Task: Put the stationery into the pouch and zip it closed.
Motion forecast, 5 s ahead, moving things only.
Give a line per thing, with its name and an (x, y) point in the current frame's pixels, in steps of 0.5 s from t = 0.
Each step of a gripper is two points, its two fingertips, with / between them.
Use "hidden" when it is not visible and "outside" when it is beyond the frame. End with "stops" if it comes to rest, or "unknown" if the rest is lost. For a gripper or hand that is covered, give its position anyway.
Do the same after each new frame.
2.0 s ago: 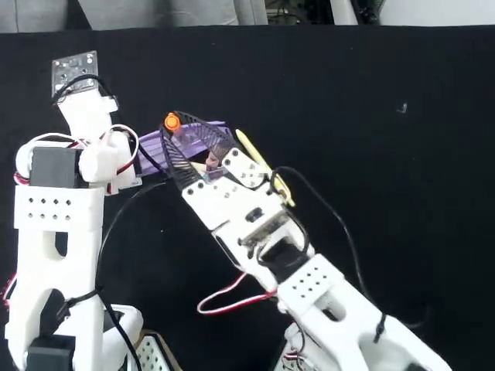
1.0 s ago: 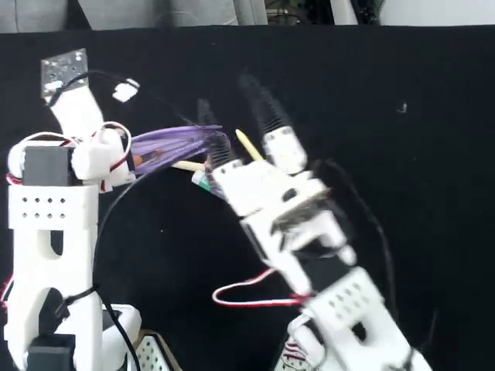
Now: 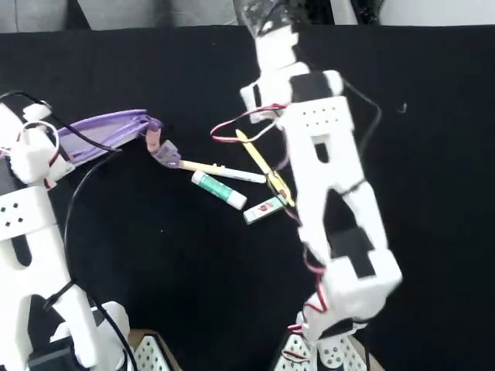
purple zipper pouch: (102, 137) (103, 137) (104, 138) (112, 136) (123, 134) (134, 131) (142, 135) (145, 137) stops
yellow pen: (265, 168) (265, 168) (265, 166) (263, 149) (259, 129) (256, 108) (229, 87) (215, 89) (208, 125) (195, 135) (187, 122)
left gripper: (65, 152)/(62, 148) (67, 154)/(64, 150) (67, 155)/(64, 150) (76, 153)/(73, 149) (88, 152)/(85, 147) (99, 151)/(96, 145) (105, 152)/(103, 146) (108, 152)/(105, 147) stops
right gripper: (256, 112)/(288, 100) (245, 142)/(270, 131) (240, 146)/(254, 138) (241, 126)/(253, 120) (243, 102)/(254, 97) (244, 78)/(256, 74) (212, 43)/(226, 37) (194, 39)/(209, 31) (181, 79)/(195, 69) (167, 94)/(181, 83) (161, 90)/(174, 79)

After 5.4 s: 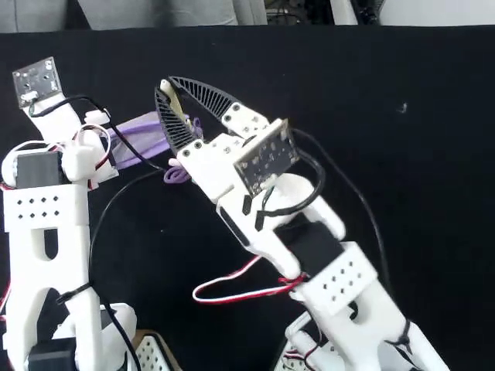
purple zipper pouch: (148, 138) (148, 138) (148, 138) (152, 138) (155, 137) (153, 135) (148, 135) (135, 139) (108, 144) (80, 143) (52, 142)
yellow pen: (181, 112) (185, 122) (184, 133) (159, 125) (154, 129) (146, 135) (131, 139) (114, 146) (91, 154) (63, 157) (34, 161)
left gripper: (110, 154)/(108, 148) (111, 154)/(108, 148) (111, 154)/(108, 148) (116, 154)/(113, 149) (118, 155)/(116, 149) (117, 154)/(115, 149) (113, 154)/(111, 148) (100, 155)/(97, 150) (73, 158)/(70, 153) (47, 160)/(44, 155) (21, 162)/(18, 157)
right gripper: (156, 87)/(169, 77) (164, 100)/(177, 89) (170, 121)/(184, 108) (144, 114)/(156, 104) (141, 120)/(151, 111) (138, 124)/(154, 107) (141, 115)/(165, 90) (160, 83)/(189, 62) (175, 63)/(206, 46) (180, 112)/(202, 94) (184, 160)/(198, 142)

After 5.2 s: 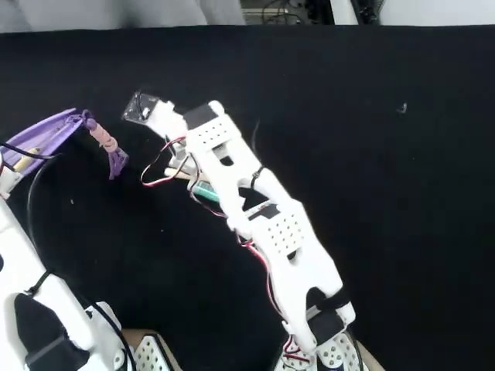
purple zipper pouch: (39, 142) (42, 140) (47, 138) (47, 138) (47, 138) (47, 138) (47, 138) (47, 138) (56, 136) (103, 130) (152, 136)
yellow pen: (21, 163) (23, 161) (27, 159) (27, 159) (27, 159) (27, 159) (27, 159) (27, 159) (36, 156) (81, 145) (127, 145)
cream and pale blue pen: (214, 179) (213, 183) (210, 188) (210, 190) (210, 189) (210, 189) (209, 186) (208, 183) (209, 165) (221, 93) (234, 54)
green and white glue stick: (217, 194) (215, 197) (213, 206) (213, 213) (213, 216) stops
left gripper: (9, 162)/(5, 158) (14, 161)/(10, 156) (19, 158)/(15, 154) (19, 158)/(15, 154) (19, 158)/(15, 154) (19, 158)/(15, 154) (19, 158)/(15, 154) (19, 158)/(15, 154) (26, 156)/(22, 151) (65, 144)/(62, 139) (108, 143)/(105, 137)
right gripper: (186, 182)/(196, 164) (184, 186)/(194, 168) (181, 198)/(189, 177) (183, 203)/(192, 182) (175, 191)/(183, 170) (186, 204)/(191, 185) (188, 198)/(192, 182) (190, 192)/(192, 179) (193, 170)/(195, 160) (204, 92)/(211, 81) (216, 49)/(234, 35)

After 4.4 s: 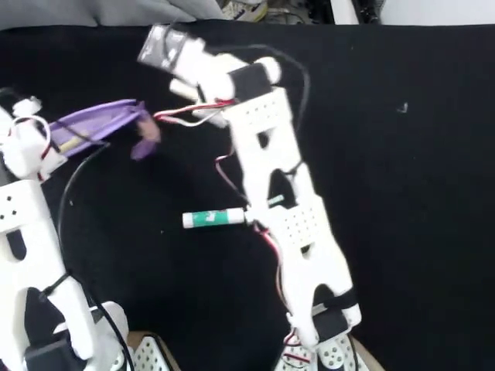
purple zipper pouch: (91, 128) (151, 135) (155, 138) (156, 140) (156, 141) (158, 140) (159, 140) (162, 140) (158, 140) (147, 139) (116, 136)
yellow pen: (70, 145) (126, 145) (131, 149) (131, 152) (131, 152) (133, 153) (135, 153) (137, 153) (133, 152) (124, 151) hidden
cream and pale blue pen: (218, 103) (230, 53) (251, 62) (219, 80) (197, 92) (187, 108) (178, 125) (168, 130) hidden hidden hidden
left gripper: (55, 145)/(52, 139) (107, 142)/(104, 137) (112, 145)/(110, 139) (113, 146)/(111, 141) (114, 147)/(111, 141) (116, 147)/(113, 141) (118, 147)/(116, 141) (119, 147)/(117, 141) (115, 147)/(112, 141) (104, 146)/(102, 140) (76, 145)/(73, 139)
right gripper: (201, 102)/(207, 92) (215, 50)/(231, 37) (221, 45)/(245, 29) (195, 70)/(217, 54) (173, 79)/(193, 65) (163, 95)/(182, 82) (155, 114)/(175, 101) (151, 123)/(168, 111) (150, 124)/(174, 100) (164, 112)/(194, 83) (180, 142)/(209, 111)

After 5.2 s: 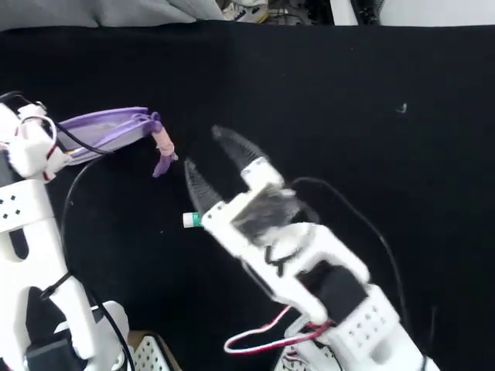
purple zipper pouch: (101, 135) (89, 134) (89, 134) (89, 134) (89, 134) (117, 134) (156, 142) (172, 147) (172, 147) (169, 147) (167, 143)
green and white glue stick: (213, 218) hidden hidden hidden hidden (238, 130) (239, 98) (239, 91) (216, 108) (188, 121) (173, 122)
rectangular eraser: hidden (265, 209) (265, 209) (268, 209) (275, 209) hidden (277, 209) hidden hidden hidden (277, 209)
left gripper: (63, 145)/(60, 139) (53, 145)/(49, 140) (53, 145)/(49, 140) (53, 145)/(49, 140) (53, 145)/(49, 140) (81, 146)/(79, 141) (116, 149)/(114, 143) (129, 150)/(128, 145) (129, 152)/(128, 146) (125, 152)/(123, 146) (123, 151)/(121, 145)
right gripper: (187, 159)/(213, 127) (178, 210)/(189, 179) (191, 232)/(192, 203) (195, 225)/(195, 206) (205, 191)/(207, 177) (213, 145)/(223, 126) (213, 88)/(233, 69) (226, 72)/(251, 58) (212, 89)/(235, 77) (181, 103)/(201, 90) (160, 106)/(178, 95)

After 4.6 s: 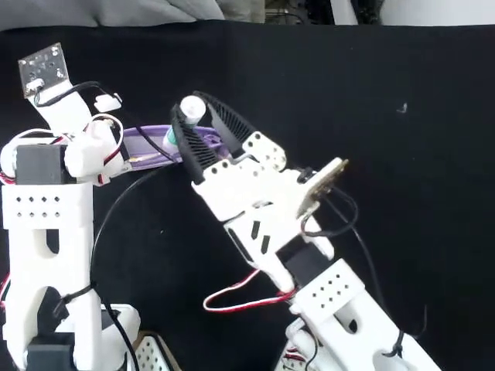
purple zipper pouch: (169, 147) (166, 142) (159, 142) (154, 142) stops
green and white glue stick: (183, 124) (172, 122) hidden hidden hidden hidden hidden hidden hidden hidden hidden
left gripper: (125, 151)/(122, 146) (123, 151)/(120, 145) (116, 150)/(114, 145) (111, 150)/(109, 145) stops
right gripper: (176, 105)/(195, 92) (158, 107)/(175, 96) (155, 109)/(177, 92) (166, 110)/(193, 90) (235, 107)/(267, 97) (278, 128)/(314, 123) (278, 177)/(309, 175) (273, 198)/(302, 200) (271, 198)/(299, 207) (269, 203)/(291, 210) (273, 201)/(290, 205)

